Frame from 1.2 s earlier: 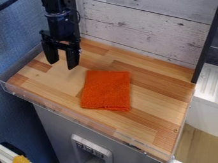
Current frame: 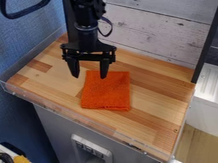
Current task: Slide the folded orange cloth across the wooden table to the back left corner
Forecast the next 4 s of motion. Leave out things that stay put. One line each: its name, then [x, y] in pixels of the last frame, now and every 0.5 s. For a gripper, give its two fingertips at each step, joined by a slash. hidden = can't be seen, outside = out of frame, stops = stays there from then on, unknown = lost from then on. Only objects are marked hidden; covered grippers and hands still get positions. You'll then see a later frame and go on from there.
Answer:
folded orange cloth: [107, 90] [107, 90] [107, 90] [107, 90] [107, 90] [105, 80] [101, 67] [96, 59] [92, 55]
black robot gripper: [76, 77]/[103, 78] [88, 81]/[114, 80] [102, 89]/[113, 89] [110, 97]/[115, 97] [113, 102]/[118, 102] [109, 93]/[114, 93] [100, 79]/[105, 79] [92, 69]/[96, 70] [87, 64]/[90, 66]

